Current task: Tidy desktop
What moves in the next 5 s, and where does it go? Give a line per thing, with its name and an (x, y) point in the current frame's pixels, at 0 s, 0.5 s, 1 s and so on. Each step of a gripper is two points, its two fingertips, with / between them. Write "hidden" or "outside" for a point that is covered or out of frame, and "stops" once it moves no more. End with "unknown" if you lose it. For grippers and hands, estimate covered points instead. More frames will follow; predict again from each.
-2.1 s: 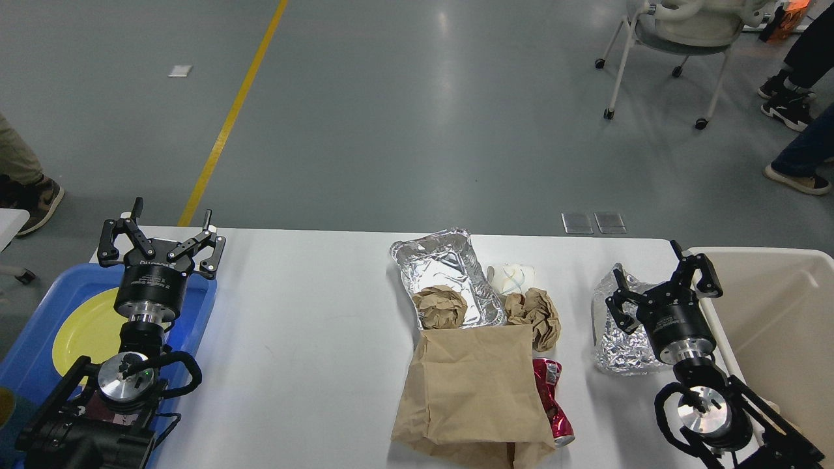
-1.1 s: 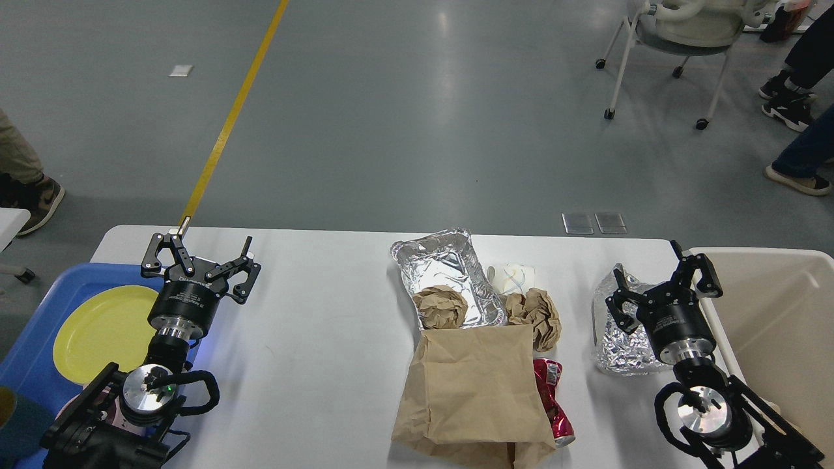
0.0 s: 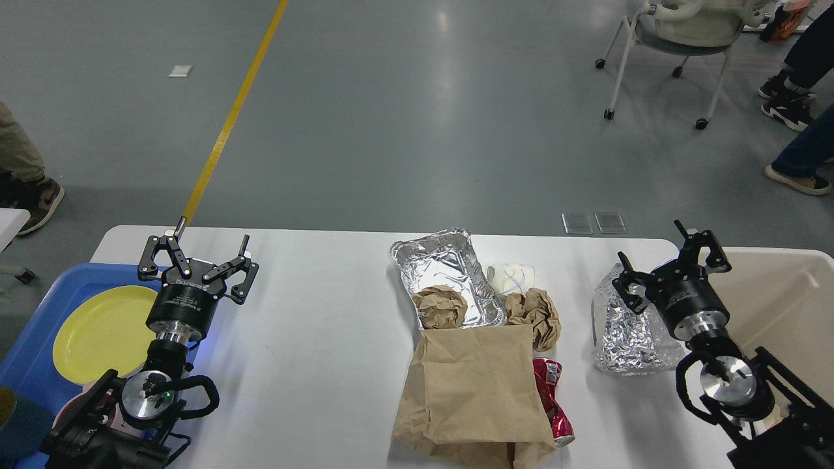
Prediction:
robot's right gripper: (672, 220)/(621, 249) (699, 199)/(646, 229) (705, 203)/(652, 235) (705, 190)/(652, 222) (632, 160)/(619, 212) (580, 204)/(624, 232) (593, 258)/(667, 264) (586, 270)/(660, 279) (524, 345)/(586, 348) (499, 381)/(553, 384) (487, 391)/(520, 395)

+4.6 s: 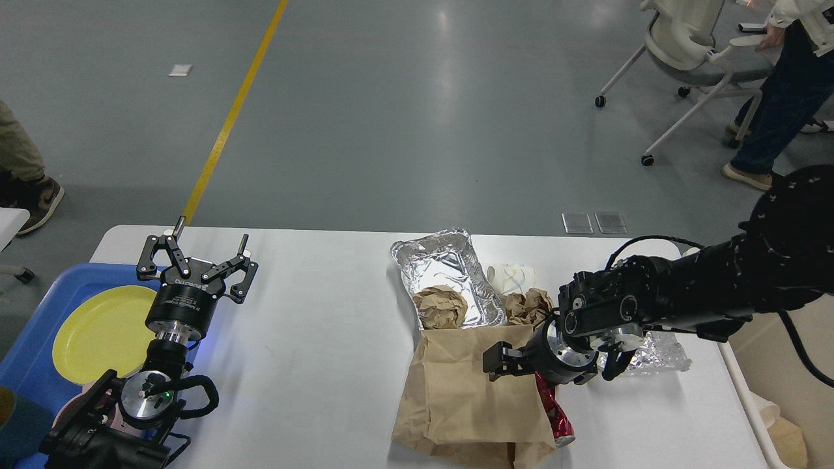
brown paper bag: (474, 396) (473, 404) (472, 412) (472, 418) (521, 368) (573, 318) (652, 294) (796, 286) (797, 368) (795, 387) (792, 403)
robot's right gripper: (493, 379)/(545, 384) (493, 399)/(507, 400) (503, 422)/(503, 422) (499, 425)/(499, 425) (511, 376)/(511, 376) (596, 311)/(596, 311) (694, 285)/(694, 285) outside outside (803, 414)/(803, 414) (790, 391)/outside

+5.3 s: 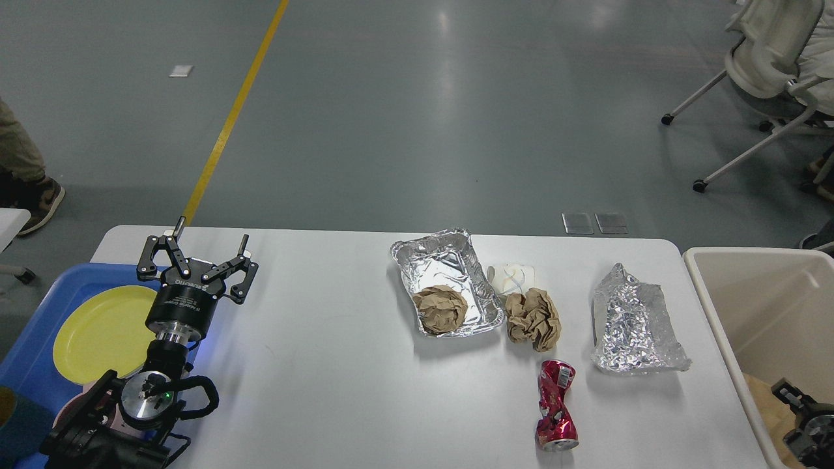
crumpled aluminium foil sheet: (635, 326) (635, 326) (635, 326) (635, 326) (635, 326) (635, 326) (635, 326) (635, 326) (640, 327) (648, 335) (680, 323)
robot's right gripper: (790, 390)/outside (781, 365)/outside (698, 269)/(765, 288) (619, 260)/(699, 267) (590, 267)/(669, 273) (603, 270)/(664, 281) (588, 287)/(637, 296) (583, 308)/(614, 315) (605, 321)/(605, 321) (609, 328)/(609, 328) (631, 313)/(631, 313)

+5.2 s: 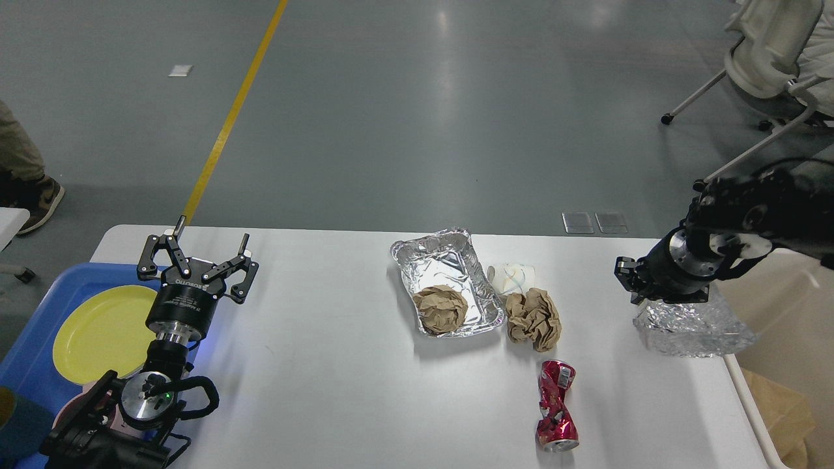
crumpled aluminium foil sheet: (691, 319) (733, 320) (766, 331) (800, 342) (824, 356) (807, 384) (805, 377) (805, 373) hidden hidden (774, 421)
robot's right gripper: (632, 300)/(632, 300) (645, 297)/(645, 297) (662, 295)/(662, 295) (812, 268)/(812, 268) (820, 330)/(820, 330) (793, 372)/(793, 372) (775, 386)/(775, 386) (759, 357)/(814, 388) (766, 355)/(822, 387) (744, 308)/(797, 339) (677, 244)/(743, 260)

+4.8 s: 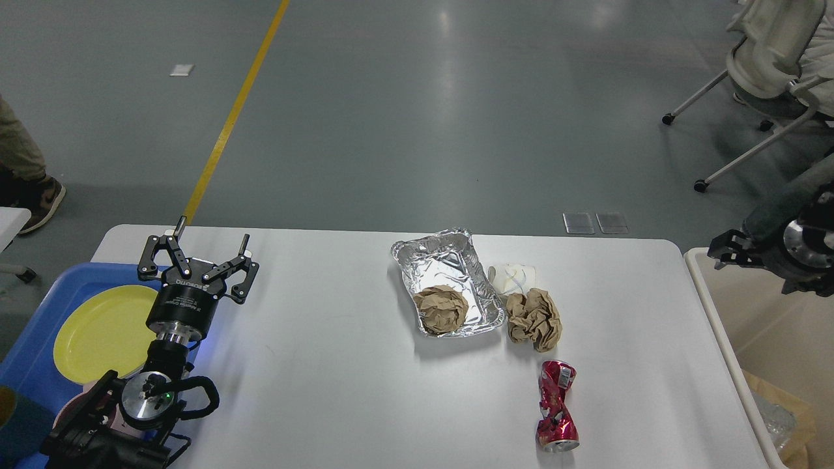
robot's right gripper: (714, 265)/(776, 286) (635, 240)/(710, 244) (601, 285)/(685, 284) (568, 260)/(647, 257) (465, 254)/(525, 265) (445, 293)/(482, 334) (477, 296)/(495, 341) (464, 306)/(479, 350) (464, 313)/(473, 342) (470, 327)/(470, 327) (466, 328)/(466, 328)

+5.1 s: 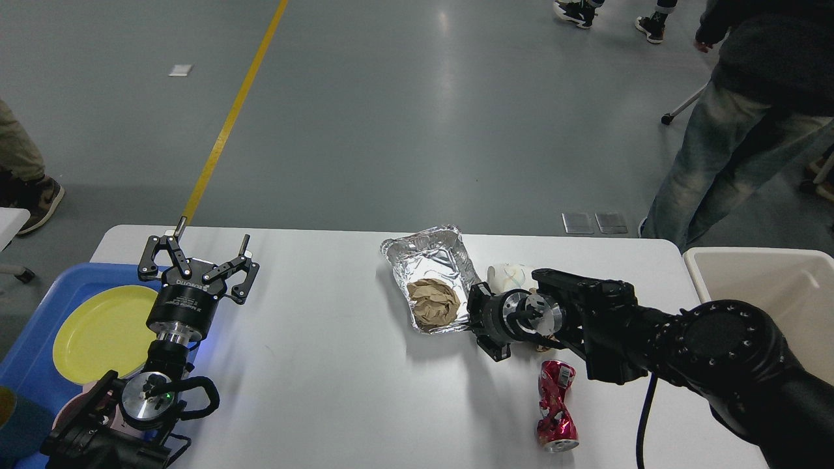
aluminium foil tray: (435, 279) (425, 259) (466, 228) (539, 232) (617, 253) (769, 302) (794, 364) (781, 382) (773, 388) (768, 391) (764, 391)
crumpled brown paper ball: (433, 301) (425, 284) (474, 251) (539, 249) (605, 262) (757, 304) (780, 357) (756, 371) (746, 373) hidden hidden
robot's right gripper: (464, 328)/(464, 328) (456, 305)/(456, 305) (526, 270)/(526, 270) (610, 283)/(610, 283) (688, 288)/(688, 288) outside outside (815, 432)/(815, 432) (791, 421)/(813, 449) (799, 393)/outside (791, 385)/(833, 434)

